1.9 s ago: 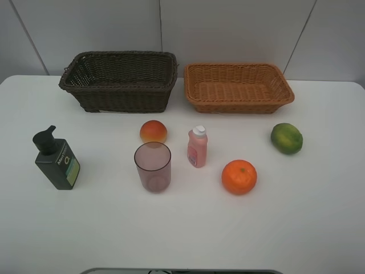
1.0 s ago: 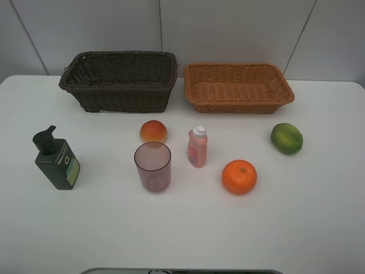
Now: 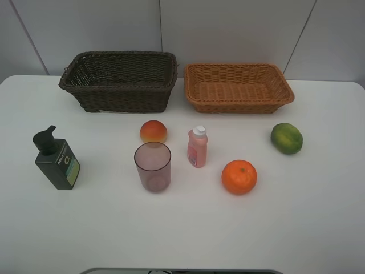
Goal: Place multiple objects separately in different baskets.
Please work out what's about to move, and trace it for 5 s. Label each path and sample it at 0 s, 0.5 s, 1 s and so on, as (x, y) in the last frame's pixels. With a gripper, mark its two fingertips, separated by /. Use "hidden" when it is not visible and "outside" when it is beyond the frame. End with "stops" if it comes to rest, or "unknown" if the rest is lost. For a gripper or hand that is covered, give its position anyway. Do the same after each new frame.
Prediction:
green mango: (287, 138) (287, 138) (287, 138) (287, 138) (287, 138) (287, 138) (288, 139) (289, 139) (291, 139) (296, 131) (293, 107)
right gripper: outside outside outside (300, 116)/(341, 113) (275, 126)/(313, 123) (272, 138)/(307, 132) (269, 146)/(303, 140) (272, 146)/(303, 140) (274, 146)/(303, 139) (277, 138)/(308, 132) (273, 114)/(305, 107)

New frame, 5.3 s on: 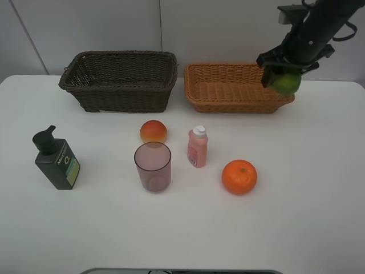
green mango: (285, 80) (270, 68) (258, 75) (250, 83) (247, 84) (252, 86) stops
right gripper: (265, 87)/(297, 80) (252, 73)/(280, 68) (243, 79)/(268, 75) (236, 87)/(261, 83) (233, 88)/(261, 83) (233, 82)/(265, 76) (238, 94)/(276, 86) (242, 139)/(287, 131) (225, 163)/(271, 156) (222, 173)/(266, 166) (220, 180)/(263, 175)

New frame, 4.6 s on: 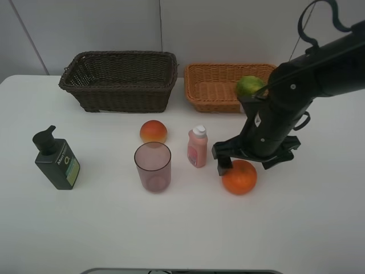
orange: (239, 177) (239, 177) (240, 177) (240, 177) (241, 178) (248, 145) (254, 112) (246, 94) (232, 81) (221, 78) (222, 85)
right gripper: (221, 175)/(265, 168) (219, 182)/(262, 177) (220, 183)/(260, 178) (221, 185)/(259, 179) (221, 186)/(257, 180) (228, 155)/(264, 147) (234, 123)/(271, 114) (227, 104)/(261, 96) (215, 90)/(245, 83) (206, 85)/(235, 79) (203, 86)/(234, 81)

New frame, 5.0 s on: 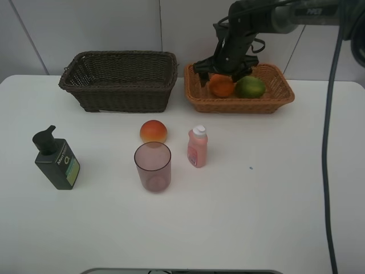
pink bottle with white cap: (197, 147) (197, 147) (197, 147) (197, 147) (197, 147) (197, 147) (197, 147) (197, 147) (202, 144) (197, 127) (185, 90)
right gripper: (203, 86)/(234, 82) (203, 80)/(236, 75) (197, 86)/(231, 73) (195, 115)/(231, 98) (193, 137)/(229, 116) (189, 141)/(224, 120) (185, 146)/(219, 125) (190, 149)/(214, 133) (195, 146)/(211, 134) (190, 129)/(207, 117) (177, 90)/(196, 78)

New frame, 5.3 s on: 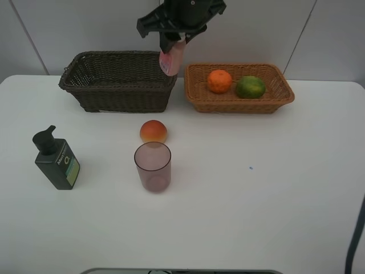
pink bottle with white cap: (173, 55) (155, 57) (143, 61) (148, 70) (153, 78) (156, 83) stops
right gripper: (165, 53)/(185, 42) (148, 55)/(165, 47) (135, 58)/(151, 51) (133, 58)/(155, 50) (131, 59)/(159, 49) (136, 58)/(168, 48) (150, 62)/(186, 51) (180, 85)/(216, 69) (263, 94)/(300, 83) (332, 95)/(364, 87) outside

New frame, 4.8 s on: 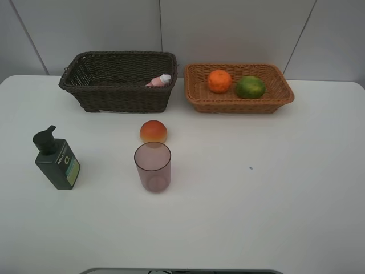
left gripper: outside outside outside outside outside outside outside outside outside (36, 125)/(2, 127) (58, 131)/(10, 134)

